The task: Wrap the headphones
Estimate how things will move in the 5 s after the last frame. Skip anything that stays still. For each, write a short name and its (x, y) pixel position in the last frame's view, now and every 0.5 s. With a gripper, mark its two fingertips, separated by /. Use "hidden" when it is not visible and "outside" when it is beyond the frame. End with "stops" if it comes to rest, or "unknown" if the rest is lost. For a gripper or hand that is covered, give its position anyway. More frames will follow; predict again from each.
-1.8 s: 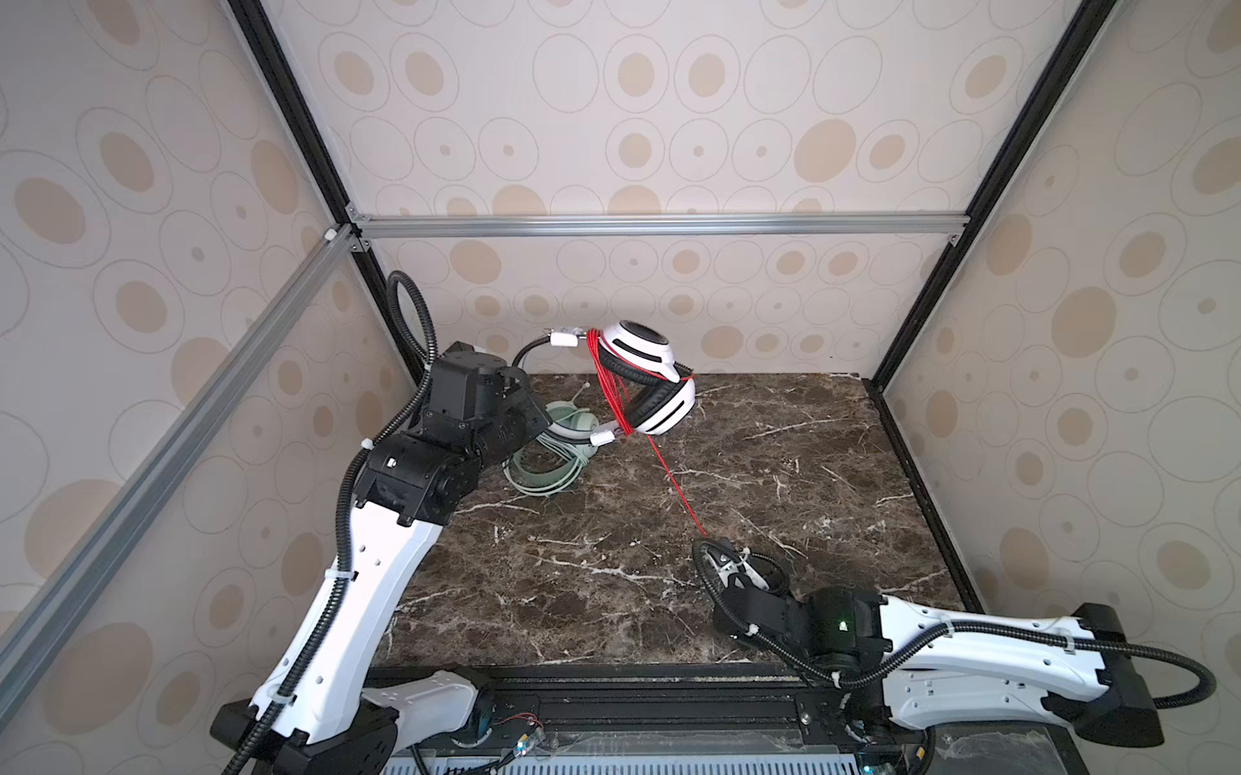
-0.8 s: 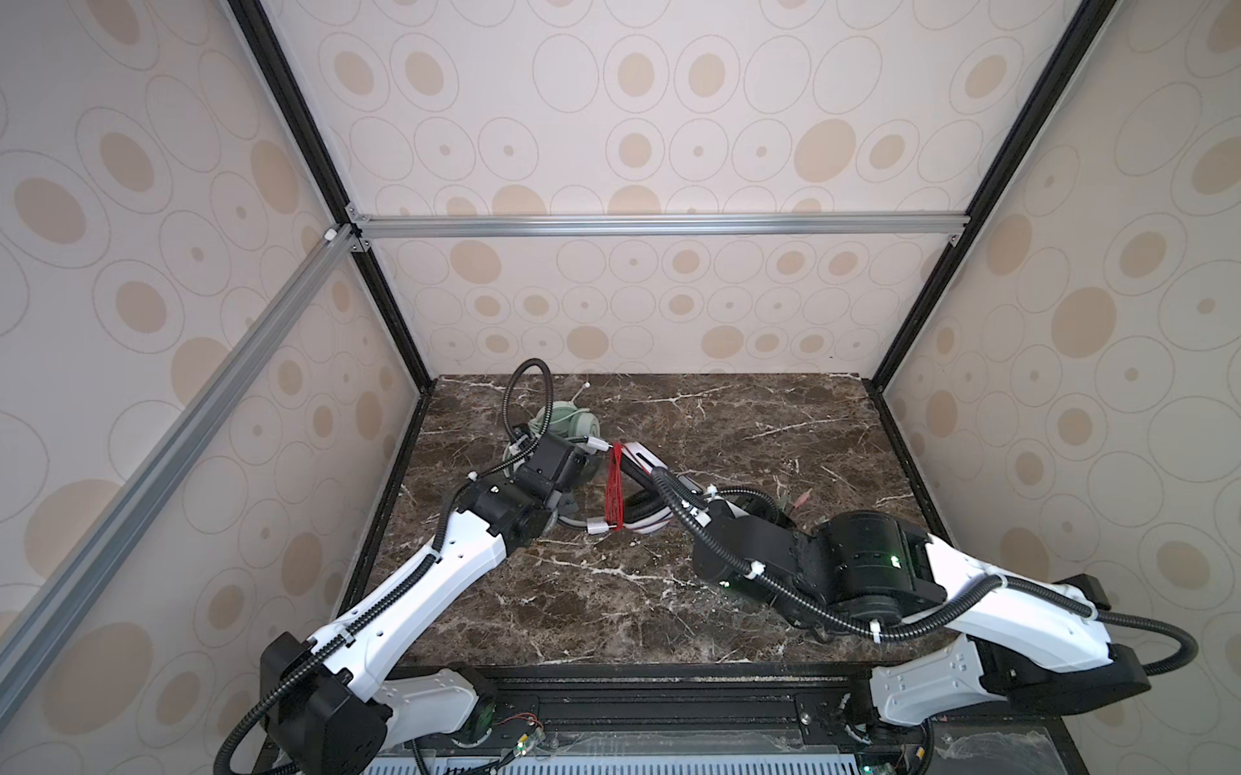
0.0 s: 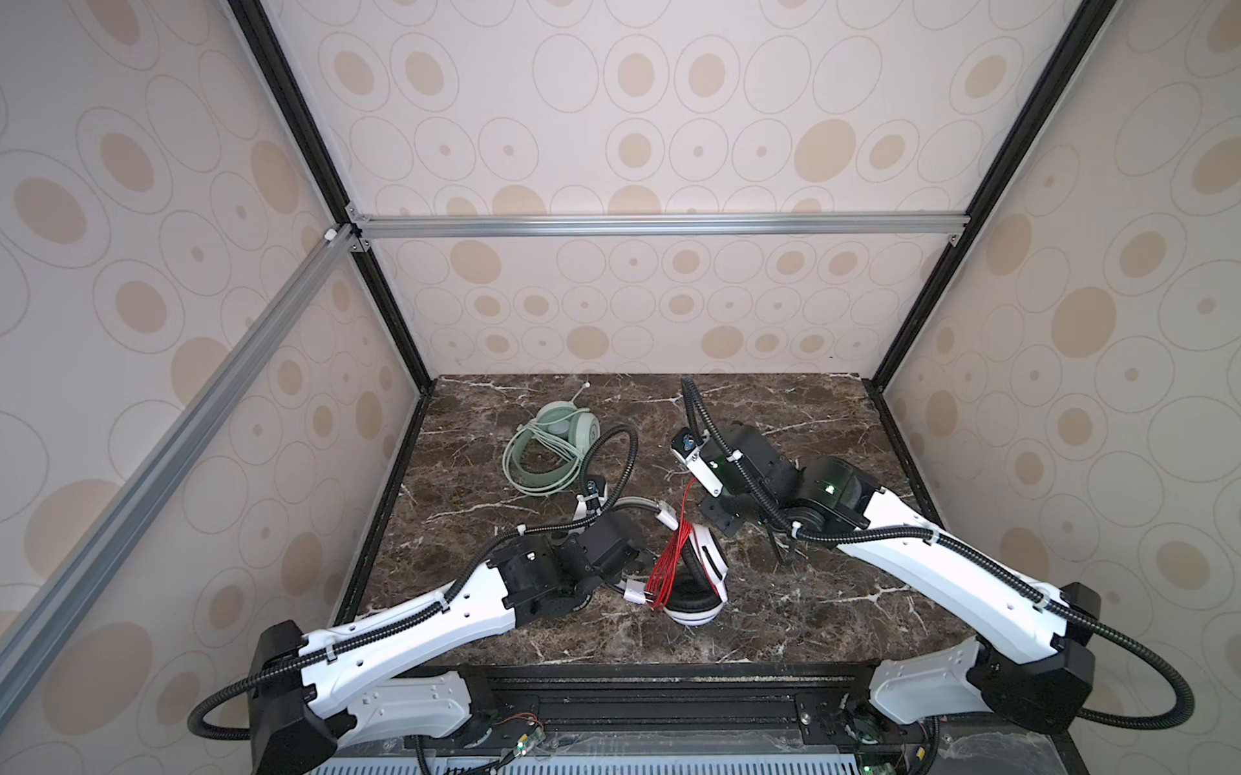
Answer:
white and black headphones with red cable: (669, 560) (671, 562) (674, 546) (678, 533) (682, 519) (686, 506) (686, 502) (678, 492) (671, 477) (671, 462) (678, 463)
left gripper: (609, 546)/(615, 556) (605, 546)/(611, 556) (598, 529)/(604, 541) (597, 515)/(602, 527) (596, 502)/(602, 513) (595, 488)/(601, 500) (595, 486)/(601, 498) (586, 482)/(592, 494) (586, 478)/(593, 490) (602, 473)/(610, 484) (627, 470)/(634, 480)
right gripper: (694, 504)/(700, 500) (710, 504)/(716, 498) (713, 521)/(714, 513) (717, 520)/(717, 512) (721, 516)/(721, 508) (725, 512)/(725, 504) (723, 515)/(723, 507) (712, 532)/(712, 524) (697, 550)/(697, 541) (686, 559)/(686, 551) (694, 551)/(694, 543)

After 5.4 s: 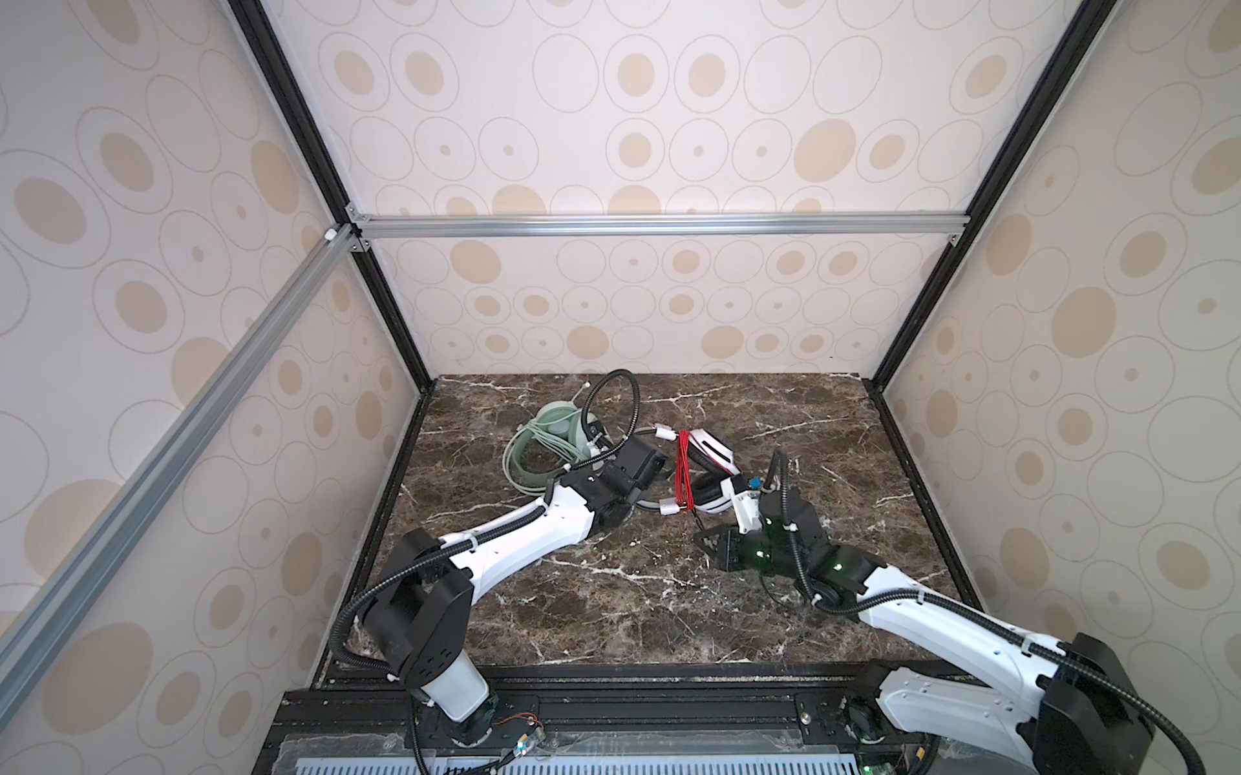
left gripper: (644, 471)/(650, 480) (647, 471)/(653, 480) (641, 464)/(648, 473) (638, 458)/(646, 465) (634, 458)/(642, 467) (631, 462)/(641, 473) (627, 464)/(641, 477) (622, 458)/(637, 479) (602, 458)/(616, 487) (567, 476)/(586, 508) (549, 494)/(572, 525)
right gripper: (700, 542)/(700, 535) (693, 533)/(693, 525) (691, 517)/(691, 509) (686, 501)/(686, 494) (674, 490)/(674, 482) (670, 478)/(669, 469) (669, 460)/(667, 451) (671, 444)/(671, 432) (706, 451)/(705, 433) (759, 501)/(758, 475) (782, 560)/(782, 536)

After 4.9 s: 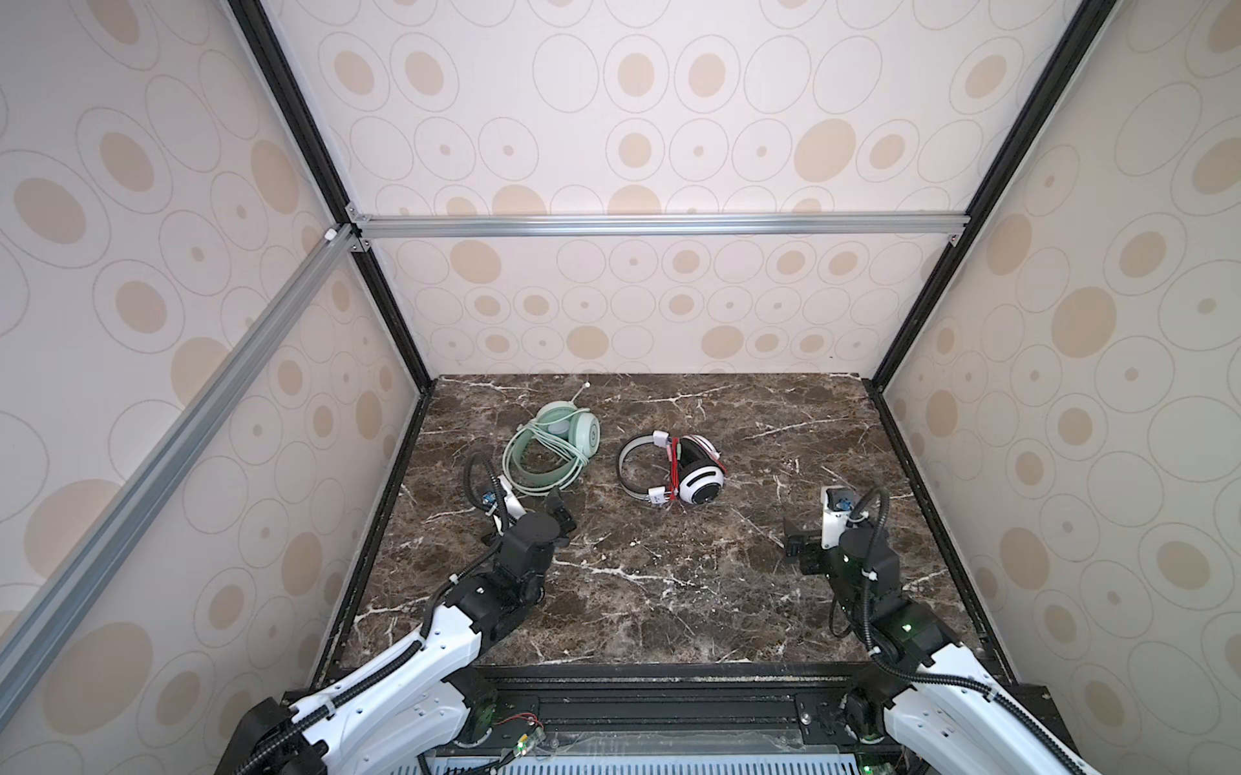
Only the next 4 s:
left gripper: (553, 494)/(576, 525) (535, 492)/(558, 523) (524, 507)/(545, 536) (508, 512)/(529, 540) (494, 505)/(516, 530) (488, 502)/(510, 526) (494, 495)/(515, 521) (498, 483)/(518, 508) (513, 488)/(524, 515)
right gripper: (785, 560)/(785, 535) (770, 562)/(770, 541) (773, 543)/(774, 519) (778, 524)/(780, 500) stops

